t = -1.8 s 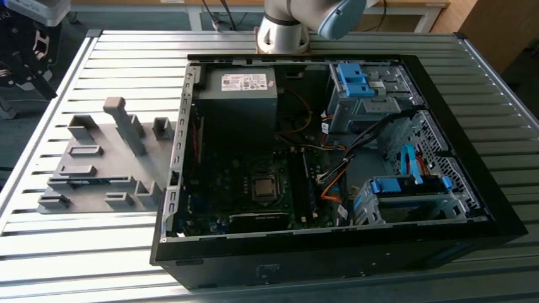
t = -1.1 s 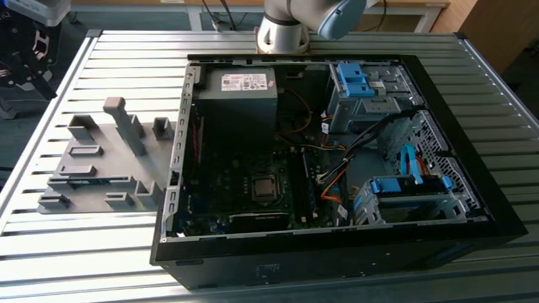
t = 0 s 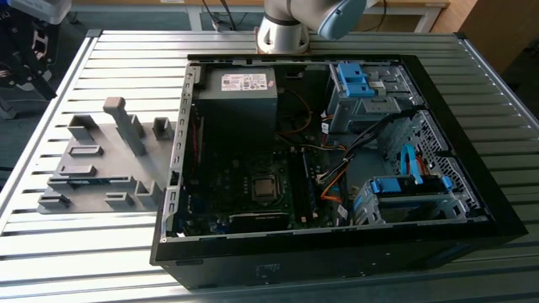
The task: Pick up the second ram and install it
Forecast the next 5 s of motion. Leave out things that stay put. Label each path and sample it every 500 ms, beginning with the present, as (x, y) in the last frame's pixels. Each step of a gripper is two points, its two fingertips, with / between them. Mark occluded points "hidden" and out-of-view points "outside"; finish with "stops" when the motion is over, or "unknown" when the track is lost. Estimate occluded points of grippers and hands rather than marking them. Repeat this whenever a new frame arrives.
gripper: (51, 97)/(51, 98) (51, 98)/(51, 98) (51, 98)/(50, 98) (50, 98)/(50, 99) (50, 99)/(50, 99) (49, 99)/(49, 99) (47, 102)/(46, 102) (47, 103)/(47, 104) (50, 102)/(44, 109) (50, 105)/(46, 112) (51, 105)/(44, 116)

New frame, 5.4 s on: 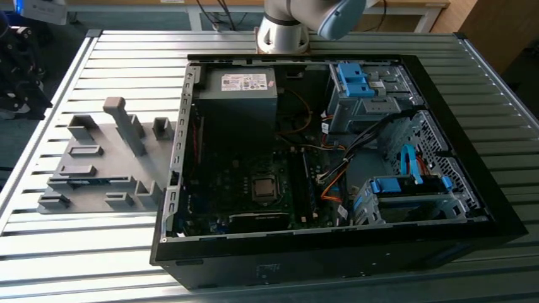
gripper: (47, 108)/(41, 119) (48, 111)/(42, 122) (49, 115)/(44, 126) (51, 122)/(47, 133) (54, 127)/(49, 138) (56, 131)/(51, 142) (56, 131)/(51, 143) (56, 133)/(52, 144) (57, 134)/(53, 145) (58, 136)/(54, 147) (60, 138)/(55, 149)

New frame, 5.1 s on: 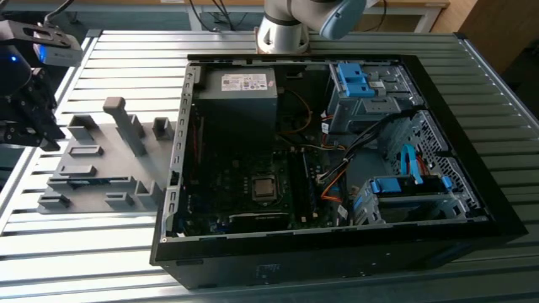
gripper: (60, 139)/(56, 150) (60, 139)/(56, 150) (60, 140)/(56, 151) (61, 142)/(57, 154) (64, 147)/(60, 158) (67, 149)/(63, 160) (69, 152)/(65, 163) (70, 154)/(67, 164) stops

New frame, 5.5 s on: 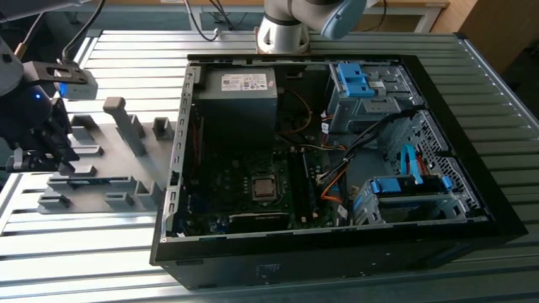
gripper: (74, 160)/(70, 171) (76, 163)/(73, 174) (77, 164)/(74, 175) (78, 164)/(75, 175) (80, 166)/(77, 177) (80, 167)/(77, 177) (80, 167)/(77, 178) (81, 168)/(78, 179) (83, 171)/(80, 181) stops

